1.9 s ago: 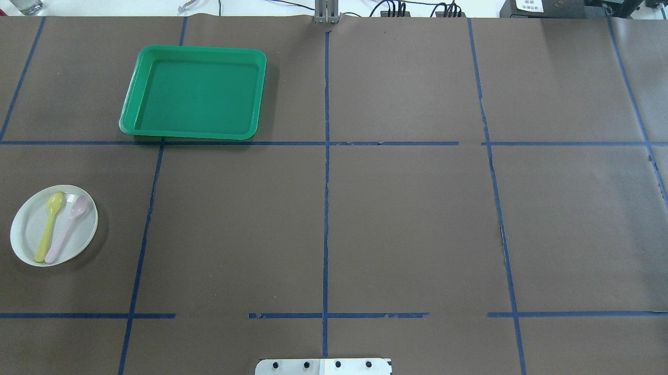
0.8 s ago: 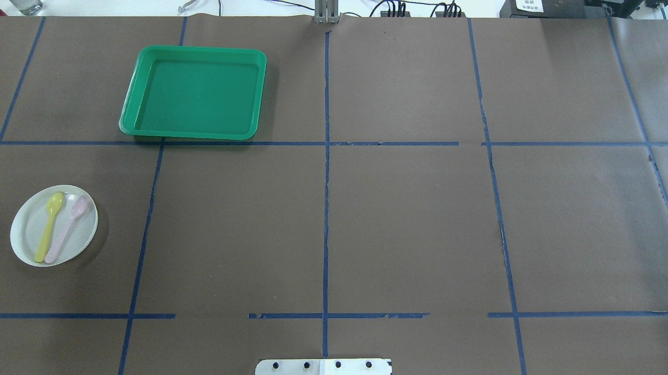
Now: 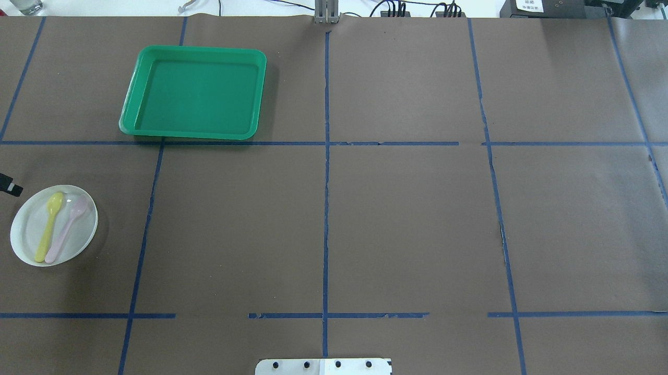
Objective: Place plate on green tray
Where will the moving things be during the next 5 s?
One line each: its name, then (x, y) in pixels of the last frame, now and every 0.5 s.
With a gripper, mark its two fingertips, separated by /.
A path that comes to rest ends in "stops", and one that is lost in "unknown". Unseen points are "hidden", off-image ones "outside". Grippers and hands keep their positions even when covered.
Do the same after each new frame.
white round plate: (54, 225) (54, 225) (55, 225) (62, 224) (63, 226) (77, 198) (104, 150) (137, 109) (155, 80) (170, 77) (185, 87)
yellow plastic spoon: (49, 225) (49, 225) (50, 225) (60, 223) (61, 225) (75, 198) (101, 151) (133, 112) (152, 83) (166, 80) (181, 90)
pink plastic spoon: (67, 228) (67, 228) (67, 228) (76, 225) (78, 227) (92, 199) (119, 151) (150, 110) (167, 81) (183, 78) (198, 88)
robot's left gripper: outside/(21, 192) (4, 204)/(32, 210) (20, 212)/(40, 217) (35, 214)/(35, 214) (31, 217)/(31, 217) (29, 198)/(29, 199) (74, 143)/(74, 143) (103, 108)/(104, 108) (122, 77)/(123, 77) (137, 75)/(138, 75) (152, 86)/(153, 86)

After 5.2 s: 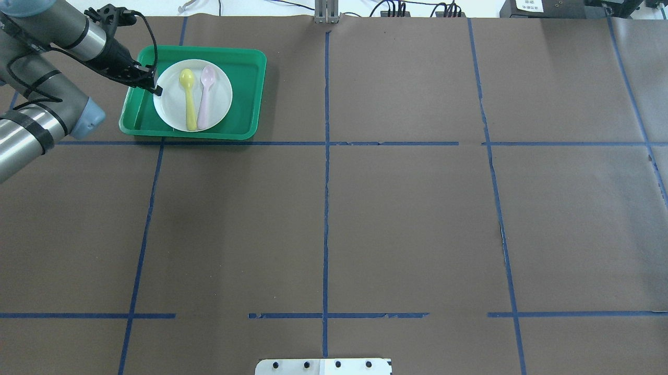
robot's left gripper: (159, 93)/(160, 93) (155, 95)/(167, 95) (113, 96)/(141, 95) (25, 101)/(55, 101) outside outside outside outside outside outside outside

